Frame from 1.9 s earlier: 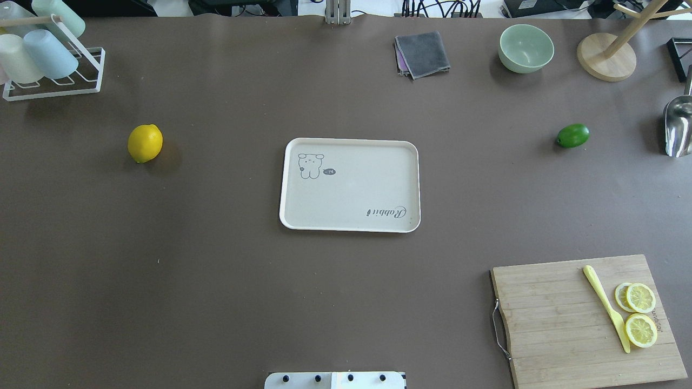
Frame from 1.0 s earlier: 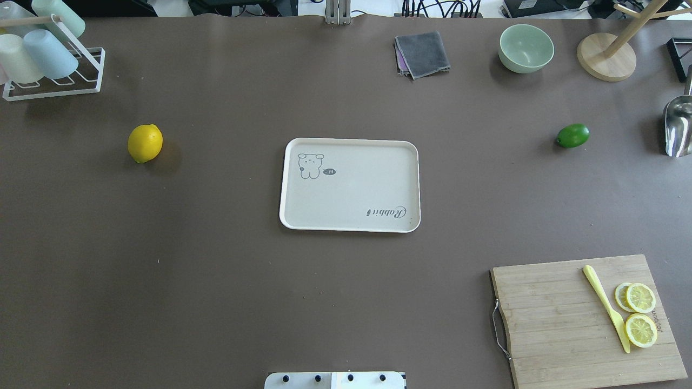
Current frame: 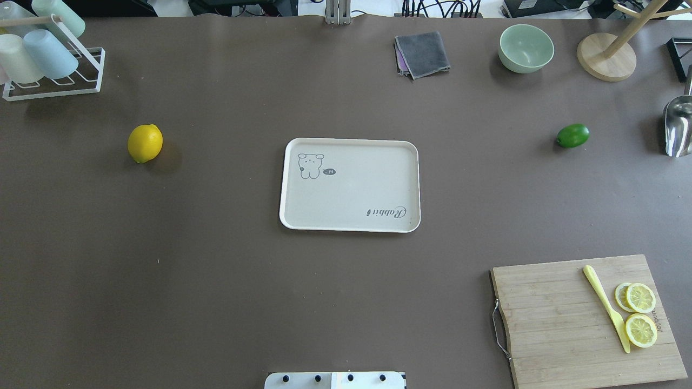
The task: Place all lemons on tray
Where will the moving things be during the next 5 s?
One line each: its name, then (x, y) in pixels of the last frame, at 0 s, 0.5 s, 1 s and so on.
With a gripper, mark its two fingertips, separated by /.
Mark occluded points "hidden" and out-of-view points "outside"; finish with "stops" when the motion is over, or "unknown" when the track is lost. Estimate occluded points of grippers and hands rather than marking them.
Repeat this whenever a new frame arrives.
robot's right gripper: outside outside outside outside outside (672, 126)/outside (618, 120)/(655, 119) (572, 121)/(609, 124) (557, 132)/(593, 136) (549, 139)/(585, 143) (552, 135)/(580, 138)

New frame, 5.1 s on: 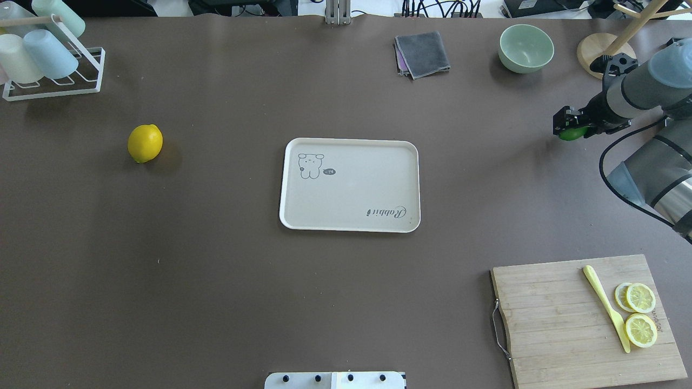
yellow lemon: (145, 143) (145, 143) (145, 143) (145, 143) (146, 143) (151, 143) (169, 132) (216, 124) (271, 140) (311, 161) (313, 169)
green lime: (573, 130) (572, 112) (565, 103) (546, 106) (529, 112) (511, 117) (496, 118) (463, 131) (425, 145) (403, 157) (395, 164)
robot's left gripper: outside outside/(25, 93) (74, 106)/(111, 113) (123, 125)/(158, 135) (128, 133)/(163, 144) (140, 140)/(172, 150) (161, 132)/(185, 139) (207, 120)/(233, 122) (267, 144)/(294, 142) (301, 163)/(329, 161) (301, 171)/(329, 169)
robot's right gripper: (553, 132)/(581, 135) (555, 112)/(582, 116) (545, 103)/(573, 108) (524, 107)/(553, 112) (509, 114)/(538, 119) (489, 119)/(518, 123) (478, 119)/(507, 123) (446, 136)/(476, 139) (403, 147)/(432, 150) (388, 161)/(417, 163) (380, 168)/(409, 170)

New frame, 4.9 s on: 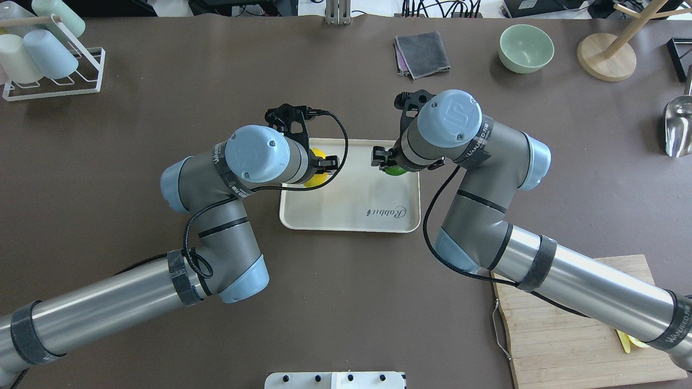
yellow lemon: (314, 169) (309, 173) (305, 177) stops
green lime: (396, 163) (390, 172) (389, 176) stops
robot's left gripper: (302, 170)/(329, 168) (297, 174)/(325, 173) (289, 175)/(326, 173) (274, 147)/(313, 145) (182, 94)/(223, 103) (78, 76)/(123, 89) outside/(25, 96) outside outside outside outside
robot's right gripper: (381, 168)/(410, 169) (375, 177)/(403, 178) (364, 175)/(402, 177) (381, 141)/(420, 146) (451, 98)/(489, 100) (554, 72)/(592, 65) (676, 83)/outside outside outside outside outside

